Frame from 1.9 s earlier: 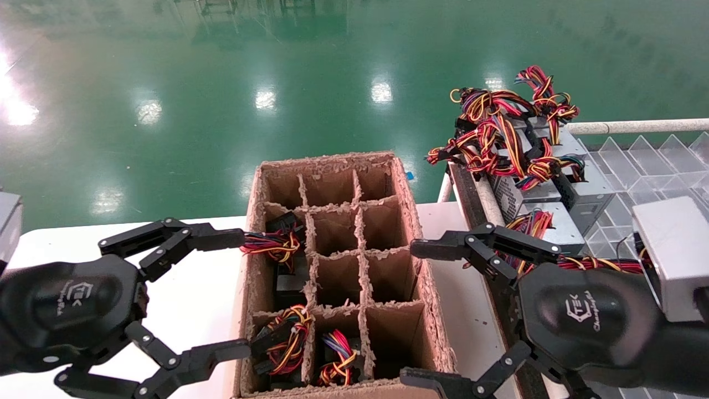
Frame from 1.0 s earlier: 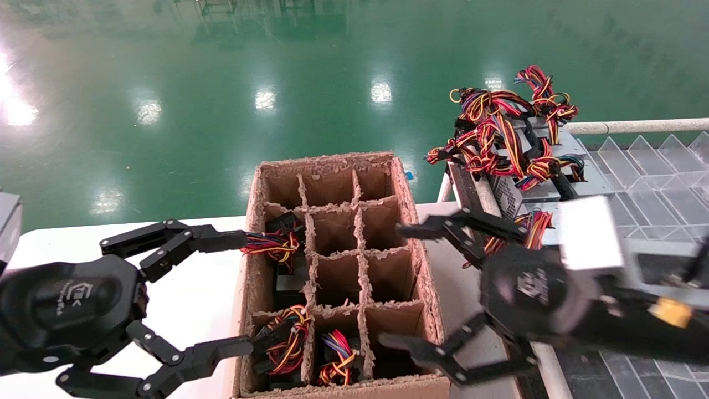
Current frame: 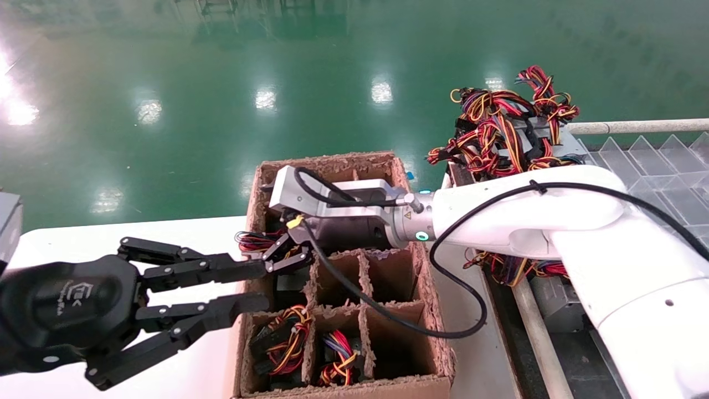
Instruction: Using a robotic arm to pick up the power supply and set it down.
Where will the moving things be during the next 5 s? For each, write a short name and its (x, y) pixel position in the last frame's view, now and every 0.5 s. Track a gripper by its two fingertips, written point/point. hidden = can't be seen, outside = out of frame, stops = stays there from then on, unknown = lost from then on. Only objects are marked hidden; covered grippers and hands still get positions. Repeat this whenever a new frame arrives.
grey power supply with coloured cables: (285, 266) (285, 266) (285, 266) (285, 266) (284, 256) (287, 205) (346, 90) (487, 44) (628, 54) (642, 124) (621, 133)
robot's left gripper: (242, 275)/(241, 242) (244, 262)/(244, 254) stops
robot's right gripper: (238, 240)/(254, 186) (244, 249)/(258, 197) (250, 249)/(260, 210) (251, 244)/(255, 226) (250, 211)/(251, 205) (268, 111)/(268, 106) outside outside outside (683, 35)/(685, 30) (636, 55)/(638, 51)

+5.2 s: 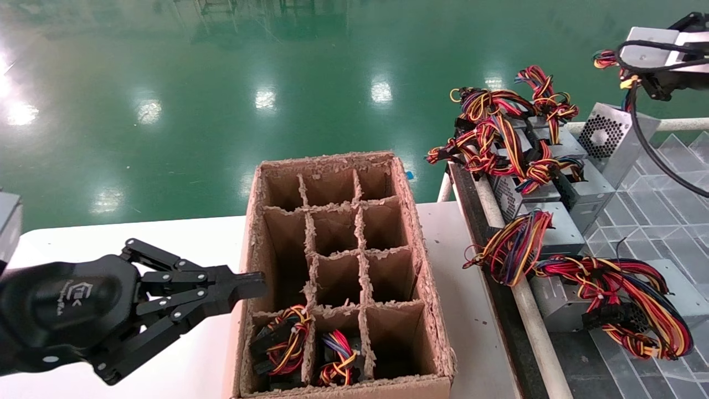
grey power supply with coloured cables: (615, 131) (614, 124) (608, 115) (607, 114) (608, 114) (607, 111) (609, 114) (609, 116) (603, 118) (594, 121) (586, 124)
robot's right gripper: (633, 56)/(634, 52) (636, 53)/(638, 49) (638, 43)/(640, 39) (639, 51)/(641, 48) (646, 45)/(648, 41) (635, 44)/(637, 40) (648, 45)/(649, 42) (643, 50)/(644, 46) (643, 54)/(644, 50) (613, 61)/(614, 58) (590, 75)/(591, 72)

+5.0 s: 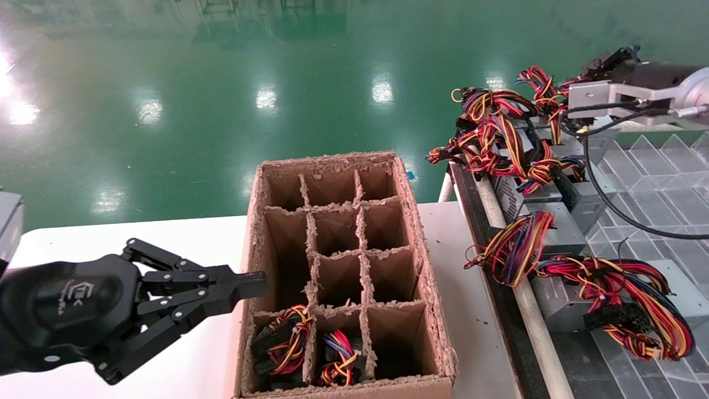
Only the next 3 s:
robot's right gripper: (590, 75)/(591, 72) (578, 78)/(579, 70) (564, 53)/(572, 23) (516, 40)/outside (467, 93)/(492, 34) (434, 151)/(457, 94) (417, 230)/(435, 162)

